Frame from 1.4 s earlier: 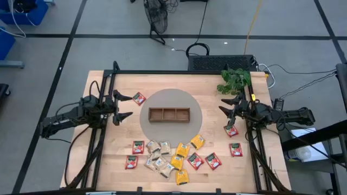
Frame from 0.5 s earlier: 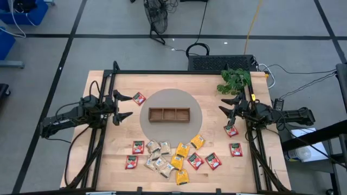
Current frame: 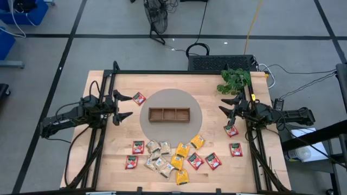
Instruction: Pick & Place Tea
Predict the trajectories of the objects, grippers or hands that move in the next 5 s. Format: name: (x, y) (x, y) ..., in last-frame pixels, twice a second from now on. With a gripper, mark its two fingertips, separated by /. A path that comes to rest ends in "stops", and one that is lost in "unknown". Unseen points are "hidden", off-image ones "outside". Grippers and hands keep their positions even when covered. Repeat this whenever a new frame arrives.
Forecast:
robot's right gripper: (217, 107)/(220, 101) (217, 107)/(220, 101) (217, 107)/(220, 101) (217, 107)/(220, 101) (218, 107)/(220, 101) (217, 107)/(219, 101) (217, 107)/(220, 101) (219, 108)/(219, 103) (215, 117)/(216, 112) (234, 132)/(238, 127) (230, 136)/(236, 129)

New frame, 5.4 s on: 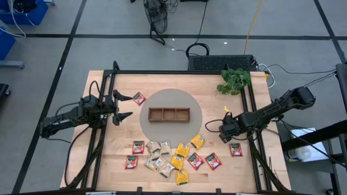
red tea packet: hidden hidden hidden (201, 121) (193, 118) (189, 112) (189, 109) (189, 109) (186, 118) (187, 124) (187, 126)
robot's left gripper: (134, 99)/(134, 113) (134, 99)/(134, 113) (134, 99)/(134, 113) (134, 99)/(134, 113) (132, 95)/(134, 109) (131, 92)/(134, 107) (125, 84)/(133, 98) (132, 92)/(134, 103) (156, 103)/(152, 116) (186, 119)/(178, 132) (189, 121)/(180, 135)
robot's right gripper: (228, 136)/(236, 130) (230, 135)/(234, 132) (219, 135)/(220, 135) (201, 126)/(201, 125) (190, 120)/(190, 119) (186, 113)/(186, 112) (186, 109)/(186, 108) (186, 109)/(186, 108) (183, 124)/(183, 122) (184, 129)/(184, 128) (184, 129)/(184, 128)

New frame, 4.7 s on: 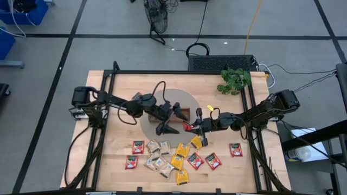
red tea packet: (187, 126) (186, 125) (185, 125) (184, 124) (174, 114) (165, 125) (156, 140) (147, 155) (153, 151) (160, 146) (165, 143)
robot's left gripper: (188, 121)/(180, 134) (189, 120)/(181, 134) (187, 124)/(186, 126) (183, 121)/(183, 121) (177, 111)/(177, 111) (172, 115)/(172, 115) (178, 134)/(178, 134) (144, 155)/(144, 156) (156, 146)/(156, 146) (160, 145)/(160, 145) (161, 143)/(161, 143)
robot's right gripper: (184, 130)/(184, 129) (184, 129)/(184, 128) (184, 129)/(184, 128) (184, 131)/(183, 128) (183, 125)/(183, 122) (182, 114)/(183, 112) (183, 109)/(183, 107) (181, 117)/(181, 115) (169, 127)/(169, 123) (168, 136)/(170, 131) (168, 143)/(169, 138)

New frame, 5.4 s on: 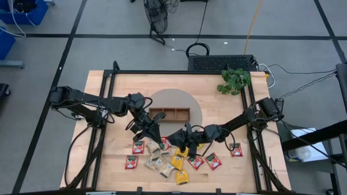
red tea packet: (165, 143) (165, 143) (168, 128) (177, 106) (178, 96) (176, 96) (175, 97) (173, 97) (174, 97) (174, 96) (170, 100)
robot's left gripper: (161, 144)/(161, 144) (161, 143)/(161, 143) (167, 136)/(165, 138) (177, 111)/(177, 113) (173, 95)/(174, 97) (166, 87)/(170, 94) (166, 89)/(170, 93) (171, 93)/(174, 98) (171, 96)/(172, 97) (172, 95)/(172, 95) (168, 100)/(168, 101)
robot's right gripper: (166, 142)/(167, 138) (167, 142)/(167, 142) (170, 125)/(170, 125) (181, 108)/(181, 108) (181, 98)/(181, 98) (179, 99)/(179, 99) (177, 99)/(177, 99) (176, 99)/(176, 99) (177, 98)/(177, 98) (177, 100)/(177, 99) (175, 111)/(177, 108)

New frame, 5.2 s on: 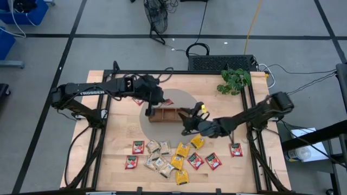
red tea packet: (168, 102) (168, 110) (170, 112) (171, 112) (171, 112) (170, 113) (170, 113) hidden hidden hidden hidden
robot's left gripper: (165, 102)/(165, 102) (166, 109)/(166, 109) (169, 110)/(169, 110) (168, 109)/(167, 109) (169, 108)/(169, 108) (168, 101)/(167, 105) (169, 114)/(169, 114) (168, 117)/(168, 118) (168, 111)/(168, 112) (169, 113)/(169, 115) (177, 118)/(177, 119)
robot's right gripper: (178, 112)/(180, 108) (186, 113)/(187, 109) (192, 113)/(192, 108) (192, 113)/(192, 109) (192, 113)/(192, 109) (192, 113)/(193, 109) (192, 113)/(193, 109) (192, 113)/(193, 109) (192, 114)/(193, 110) (192, 114)/(193, 110) (202, 144)/(200, 139)

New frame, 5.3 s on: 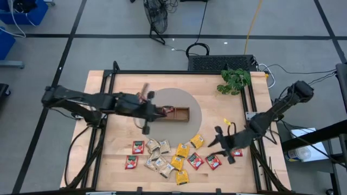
red tea packet: (236, 150) hidden hidden hidden hidden (195, 106) (178, 109) (176, 108) (175, 107) (172, 103) (169, 100)
robot's left gripper: (168, 114)/(168, 115) (162, 110)/(162, 114) (162, 110)/(162, 114) (162, 110)/(162, 114) (162, 108)/(162, 112) (162, 107)/(162, 110) (172, 100)/(174, 106) (172, 101)/(174, 109) (173, 102)/(176, 110) (174, 104)/(175, 106) (168, 95)/(168, 96)
robot's right gripper: (211, 155)/(208, 148) (235, 157)/(235, 150) (238, 156)/(237, 150) (237, 152)/(237, 151) (216, 127)/(216, 127) (193, 106)/(193, 106) (176, 110)/(176, 110) (175, 108)/(175, 108) (174, 108)/(174, 108) (175, 108)/(175, 108) (174, 113)/(174, 111)

